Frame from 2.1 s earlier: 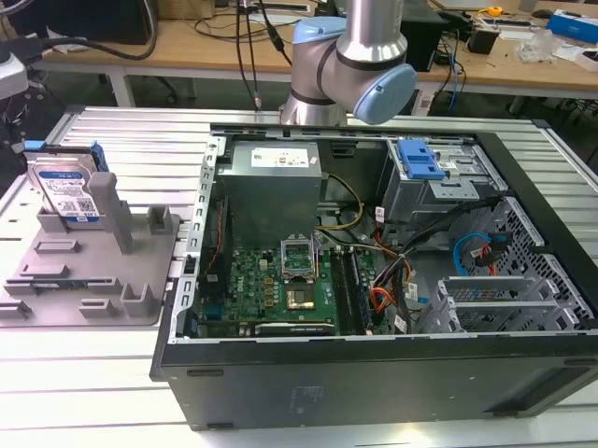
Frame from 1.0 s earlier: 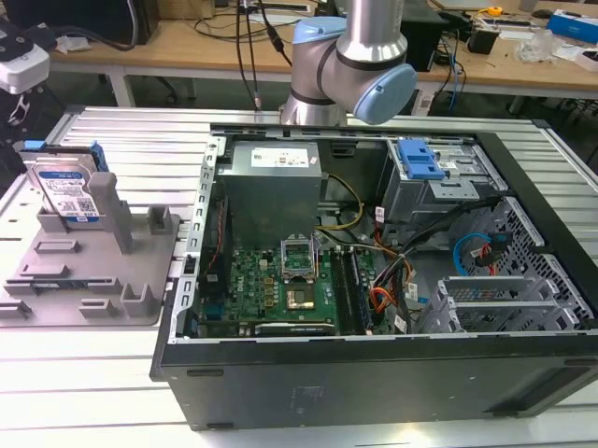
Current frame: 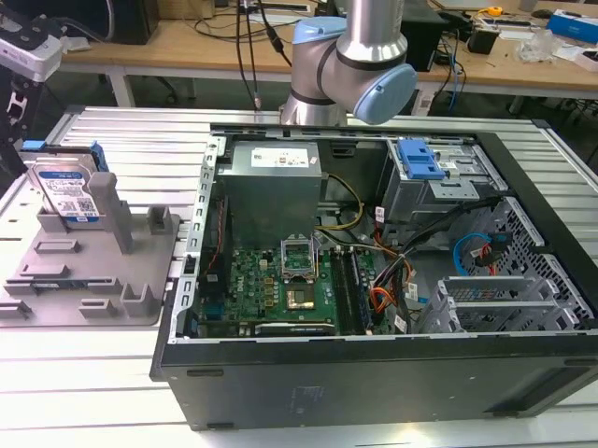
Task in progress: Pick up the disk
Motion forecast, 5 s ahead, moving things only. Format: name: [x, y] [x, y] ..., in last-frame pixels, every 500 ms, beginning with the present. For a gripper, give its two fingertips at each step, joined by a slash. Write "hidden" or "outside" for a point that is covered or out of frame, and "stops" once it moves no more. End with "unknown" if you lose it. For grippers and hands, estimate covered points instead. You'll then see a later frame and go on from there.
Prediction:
black robot gripper: [0, 189]/[21, 175] [1, 187]/[29, 167] [6, 185]/[35, 162] [9, 184]/[38, 160] [12, 184]/[39, 159] [15, 184]/[41, 157] [21, 179]/[44, 153] [29, 171]/[48, 146] [36, 163]/[52, 139] [29, 156]/[44, 134] [24, 151]/[38, 130]

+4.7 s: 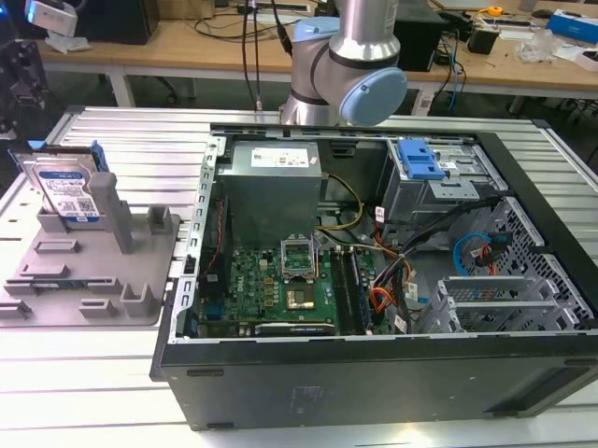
black robot gripper: [26, 153]/[40, 132] [22, 149]/[36, 129] [20, 147]/[34, 127] [20, 147]/[34, 128] [22, 151]/[36, 130] [26, 156]/[39, 135] [28, 159]/[41, 137] [30, 160]/[43, 139] [30, 162]/[43, 140] [31, 165]/[44, 142] [32, 168]/[46, 145]

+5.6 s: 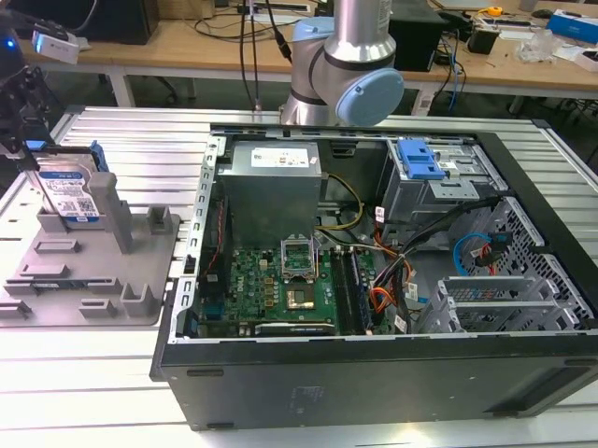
hard disk drive in blue caddy: [67, 187] [67, 187] [67, 187] [67, 187] [67, 187] [67, 187] [67, 187] [66, 183] [63, 178] [55, 158] [44, 135]
black robot gripper: [34, 171]/[48, 147] [35, 174]/[49, 150] [37, 176]/[50, 153] [37, 176]/[48, 155] [38, 176]/[47, 156] [40, 175]/[46, 159] [41, 174]/[46, 161] [40, 170]/[44, 159] [36, 164]/[40, 152] [25, 141]/[27, 130] [11, 113]/[12, 103]

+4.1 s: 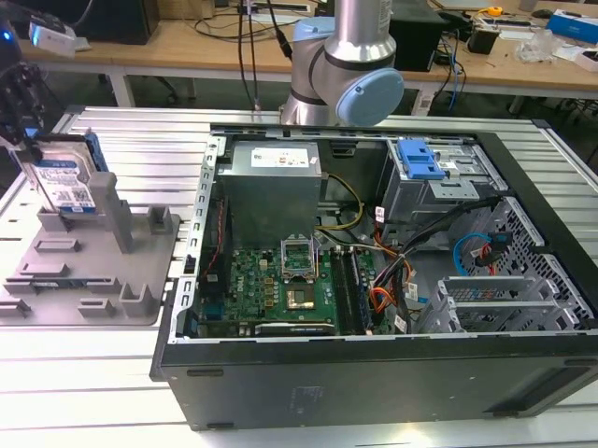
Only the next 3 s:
hard disk drive in blue caddy: [63, 176] [53, 153] [42, 130] [33, 110] [23, 88] [14, 67] [11, 60]
black robot gripper: [36, 162]/[39, 151] [22, 135]/[24, 124] [8, 108]/[9, 97] [0, 91]/[0, 81] outside outside outside

